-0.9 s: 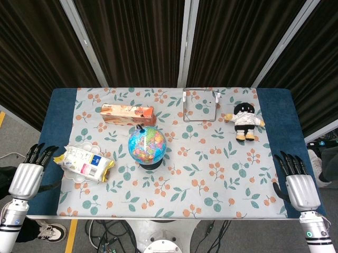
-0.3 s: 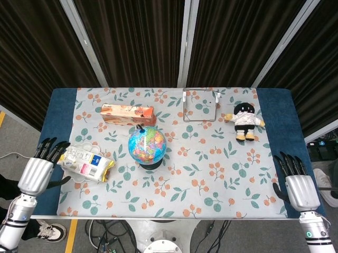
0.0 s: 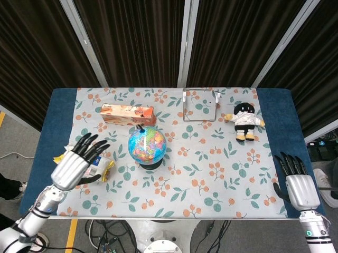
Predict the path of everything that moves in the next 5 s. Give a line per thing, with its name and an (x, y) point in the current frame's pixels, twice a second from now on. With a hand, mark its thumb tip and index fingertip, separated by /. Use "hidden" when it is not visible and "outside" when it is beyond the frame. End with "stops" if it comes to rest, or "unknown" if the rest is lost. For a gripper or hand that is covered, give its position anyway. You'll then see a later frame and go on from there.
left robot hand: (101, 176)/(110, 145) (133, 178)/(149, 151) (135, 178)/(153, 152) (122, 173)/(136, 145) (126, 173)/(140, 145) (134, 175)/(152, 149) (120, 172)/(133, 144) (123, 173)/(138, 146) (137, 176)/(155, 150) (128, 175)/(145, 149) (96, 169)/(102, 137)

